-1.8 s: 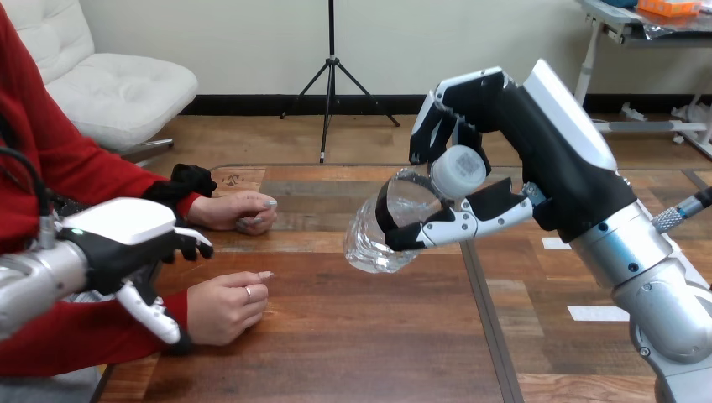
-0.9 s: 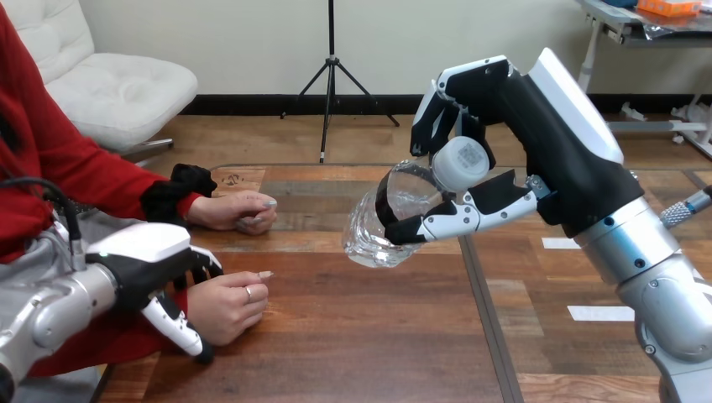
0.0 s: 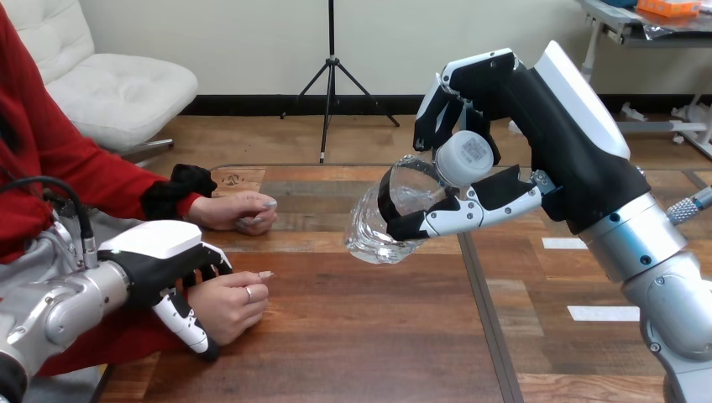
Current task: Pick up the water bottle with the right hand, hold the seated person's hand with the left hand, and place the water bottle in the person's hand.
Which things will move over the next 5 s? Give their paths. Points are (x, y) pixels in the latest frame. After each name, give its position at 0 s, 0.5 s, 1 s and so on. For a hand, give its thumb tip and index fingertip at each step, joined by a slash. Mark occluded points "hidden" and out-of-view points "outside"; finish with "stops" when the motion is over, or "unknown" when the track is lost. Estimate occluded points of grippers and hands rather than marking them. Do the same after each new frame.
clear water bottle with white cap: (408, 204) (412, 201) (416, 191) stops
left robot hand: (212, 354)/(226, 277) (212, 355)/(234, 275) (210, 355)/(241, 274) (206, 355)/(237, 277) (201, 354)/(232, 279) (204, 356)/(234, 279) (210, 360)/(236, 280) (211, 365)/(234, 284) (206, 368)/(231, 285) (198, 369)/(225, 287) (181, 369)/(208, 288)
right robot hand: (389, 229)/(421, 148) (393, 227)/(423, 146) (396, 218)/(428, 136) stops
human hand with ring on the right: (270, 275)/(265, 293) (270, 275)/(265, 293) (269, 275)/(265, 293) (269, 275)/(265, 293) (269, 275)/(265, 293) (270, 275)/(265, 293) (270, 276)/(265, 294) (270, 278)/(266, 296) (272, 279)/(267, 297) (285, 286)/(277, 303) (287, 280)/(280, 299)

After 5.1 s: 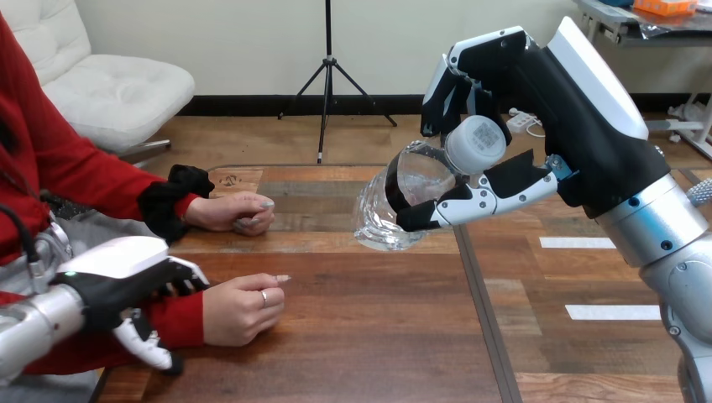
left robot hand: (177, 370)/(205, 288) (160, 369)/(184, 293) (160, 369)/(184, 293) (161, 368)/(182, 292) (163, 367)/(180, 292) (176, 358)/(187, 289) (186, 354)/(195, 285) (189, 352)/(203, 278) (190, 352)/(207, 273) (192, 350)/(207, 273) (198, 344)/(207, 275)
human hand with ring on the right: (287, 278)/(280, 297) (288, 279)/(281, 297) (289, 278)/(283, 297) (290, 279)/(283, 297) (291, 279)/(285, 297) (294, 281)/(287, 299) (299, 285)/(291, 302) stops

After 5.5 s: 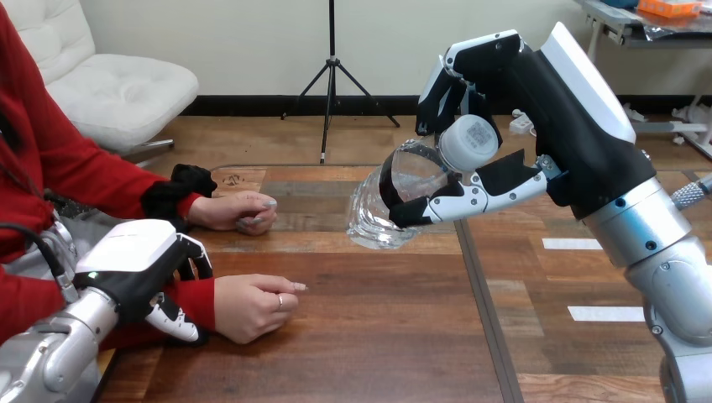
clear water bottle with white cap: (411, 188) (409, 188) (407, 189) (404, 192) (402, 198) (400, 205) (398, 200) (390, 209) (381, 223) (371, 238) (364, 244)
left robot hand: (204, 338)/(207, 277) (209, 335)/(208, 279) (210, 334)/(208, 280) (211, 334)/(209, 282) (212, 336)/(210, 283) (214, 341)/(211, 287) (217, 346)/(218, 288) (221, 352)/(226, 291) (230, 345)/(234, 281) (239, 339)/(243, 271) (247, 333)/(251, 263)
right robot hand: (392, 215)/(422, 134) (390, 215)/(420, 134) (388, 215)/(418, 134) (385, 217)/(415, 137) (384, 221)/(413, 145) (383, 225)/(412, 153) (380, 222)/(409, 149) (374, 228)/(402, 157) (364, 243)/(390, 173) (354, 257)/(379, 189) (347, 264)/(370, 196)
human hand with ring on the right: (305, 287)/(295, 303) (306, 287)/(296, 303) (306, 286)/(296, 303) (306, 287)/(297, 303) (307, 287)/(299, 305) (306, 278)/(307, 305) (301, 263)/(332, 315) (304, 258)/(339, 327) (310, 249)/(343, 326) (317, 239)/(347, 326) (320, 234)/(352, 320)

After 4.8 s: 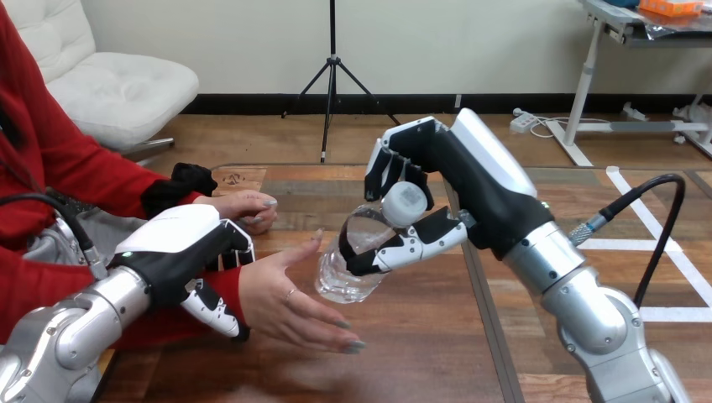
clear water bottle with white cap: (365, 246) (362, 241) (359, 236) (355, 231) (349, 223) (343, 227) (344, 228) (345, 230) (346, 230) (347, 230) (343, 235)
left robot hand: (244, 335)/(248, 265) (251, 330)/(256, 259) (258, 326)/(263, 254) (264, 321)/(270, 248) (267, 318)/(271, 243) (268, 318)/(273, 243) (269, 318)/(274, 243) (270, 317)/(275, 244) (270, 317)/(276, 244) (273, 315)/(279, 243) (277, 312)/(290, 232)
right robot hand: (348, 266)/(372, 198) (345, 261)/(368, 194) (341, 257)/(365, 189) (337, 251)/(361, 184) (332, 245)/(355, 176) (324, 250)/(347, 180) (319, 255)/(342, 184) (314, 259)/(336, 188) (311, 260)/(334, 189) (313, 258)/(333, 187) (311, 249)/(315, 167)
human hand with ring on the right: (320, 234)/(349, 325) (320, 234)/(355, 313) (320, 234)/(360, 300) (319, 231)/(364, 288) (316, 217)/(362, 274) (317, 217)/(363, 271) (318, 220)/(366, 271) (320, 223)/(369, 271) (320, 224)/(370, 271) (322, 227)/(375, 271) (319, 227)/(376, 268)

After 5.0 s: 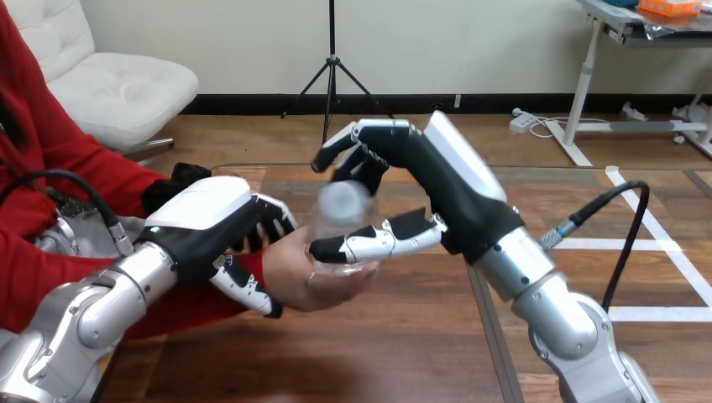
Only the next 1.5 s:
clear water bottle with white cap: (343, 235) (351, 216) (349, 219) (346, 226)
left robot hand: (277, 312)/(290, 232) (301, 293)/(316, 187) (312, 279)/(319, 144) (314, 274)/(315, 126)
right robot hand: (311, 249)/(315, 167) (328, 244)/(332, 129) (354, 230)/(369, 96) (369, 220)/(394, 80)
human hand with ring on the right: (319, 227)/(376, 268) (324, 220)/(371, 262) (321, 219)/(362, 263) (317, 220)/(354, 265)

